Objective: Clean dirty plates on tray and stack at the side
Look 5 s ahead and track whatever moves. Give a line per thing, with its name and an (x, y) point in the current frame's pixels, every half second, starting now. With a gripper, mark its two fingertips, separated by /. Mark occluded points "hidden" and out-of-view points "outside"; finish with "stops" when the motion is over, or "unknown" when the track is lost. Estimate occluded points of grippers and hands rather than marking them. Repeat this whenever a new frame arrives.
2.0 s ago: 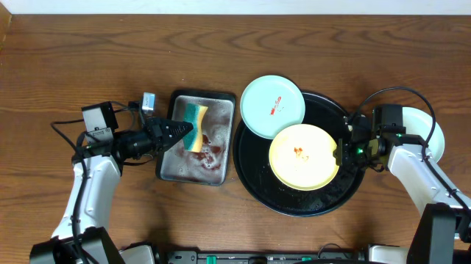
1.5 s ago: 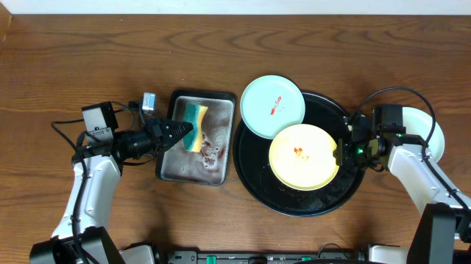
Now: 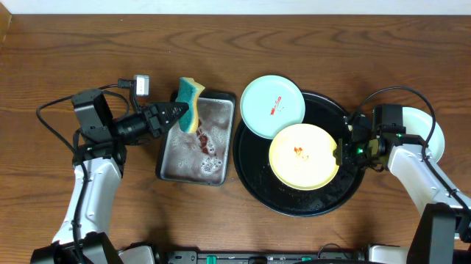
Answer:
green and yellow sponge: (189, 105) (194, 115) (199, 125) (197, 126) (196, 128) (200, 131) (219, 135) (261, 147) (290, 158) (292, 163) (299, 162)
yellow plate: (304, 157) (304, 157) (304, 157) (304, 157) (304, 157) (304, 160) (303, 167) (303, 171) stops
robot's left gripper: (186, 105)/(186, 105) (198, 112)/(199, 112) (197, 129)/(199, 130) (193, 132)/(195, 132) (193, 132)/(195, 132) (194, 138)/(196, 137) (202, 139)/(204, 139) (274, 142)/(276, 143) (308, 154)/(310, 155) (307, 173)/(309, 174) (286, 159)/(288, 160)
robot's right gripper: (334, 154)/(334, 154) (334, 154)/(334, 154) (334, 154)/(334, 154) (334, 154)/(334, 154) (334, 154)/(334, 154) (334, 158)/(334, 158) (334, 167)/(334, 167) (333, 171)/(333, 171) stops

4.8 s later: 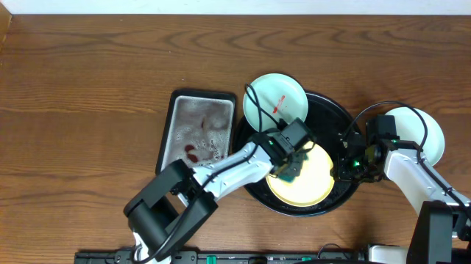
green and yellow sponge: (293, 165) (307, 159) (294, 161) (284, 160) (279, 157) (273, 154) (221, 143) (202, 148) (200, 151) stops
robot's left gripper: (289, 164)/(291, 165) (302, 155)/(304, 155) (285, 162)/(287, 163) (289, 152)/(291, 152) (292, 165)/(294, 166) (271, 149)/(273, 150) (212, 132)/(214, 131) (194, 139)/(201, 138) (184, 150)/(208, 146) (200, 153)/(202, 153) (188, 144)/(212, 142)

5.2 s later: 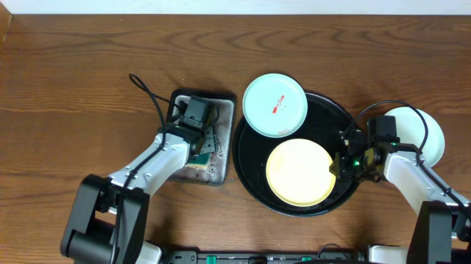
yellow plate: (301, 172) (301, 172) (305, 166) (311, 157) (312, 147) (312, 137) (313, 129) (340, 120) (364, 123) (385, 130) (406, 137)
robot's left gripper: (185, 141)/(209, 139) (196, 141)/(198, 140) (181, 148)/(209, 145) (182, 156)/(211, 154) stops
robot's right gripper: (330, 169)/(335, 170) (330, 169)/(335, 170) (331, 168)/(331, 168) (341, 160)/(341, 160) (353, 145)/(353, 145) (347, 129)/(347, 129) (341, 124)/(341, 124) (369, 123)/(369, 123) (419, 148)/(419, 148) (421, 158)/(421, 158) (421, 152)/(426, 166)

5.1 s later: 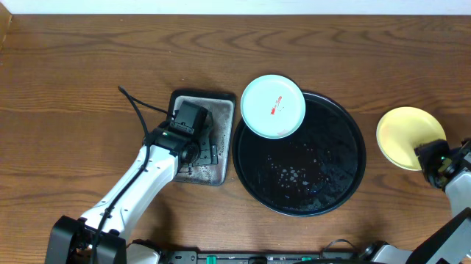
green and yellow sponge: hidden hidden hidden hidden hidden hidden (200, 151) (201, 150) (201, 149) (202, 149) (197, 136)
mint green plate: (273, 106) (273, 106) (273, 106) (274, 106) (274, 106) (277, 125) (283, 150) (284, 151) stops
robot's left gripper: (183, 155)/(212, 153) (184, 155)/(212, 153) (184, 155)/(212, 153) (184, 155)/(212, 153) (184, 155)/(212, 153) (183, 154)/(214, 151) (184, 139)/(213, 136) (197, 144)/(198, 144) (185, 136)/(210, 134) (198, 143)/(201, 143) (201, 136)/(203, 136)
robot's right gripper: (419, 145)/(425, 160) (353, 111)/(367, 116) (307, 102)/(320, 98) (301, 104)/(311, 102) (303, 108)/(308, 107) (308, 123)/(308, 123) (313, 141)/(313, 141) (315, 145)/(315, 145) stops

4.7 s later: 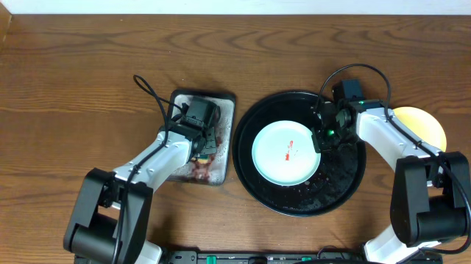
green and yellow sponge: (202, 149) (194, 128) (183, 125) (195, 114) (204, 114) (213, 115) (213, 115) (210, 116) (206, 117) (233, 124) (260, 131)
robot's left gripper: (199, 144)/(201, 143) (194, 126)/(196, 126) (184, 125)/(186, 124) (195, 115)/(196, 115) (213, 116)/(214, 116) (213, 117)/(214, 117) (212, 117)/(214, 117) (210, 117)/(212, 118) (206, 118)/(208, 118) (196, 148)/(198, 148) (224, 131)/(226, 131)

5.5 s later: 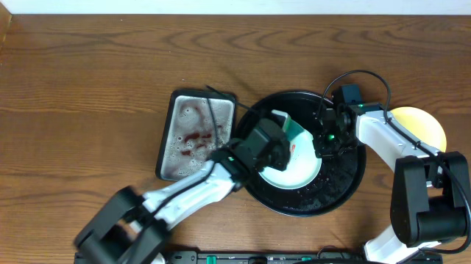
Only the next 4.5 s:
green and yellow sponge: (287, 138) (287, 141) (286, 145) (288, 147) (289, 148) (290, 150) (289, 153) (288, 156) (286, 159) (268, 151)
robot's left gripper: (288, 145)/(290, 145) (289, 153)/(291, 153) (277, 149)/(279, 150) (290, 148)/(292, 149) (283, 157)/(285, 157) (280, 150)/(282, 151) (287, 162)/(289, 162) (265, 143)/(267, 143) (284, 160)/(286, 160) (257, 139)/(259, 139)

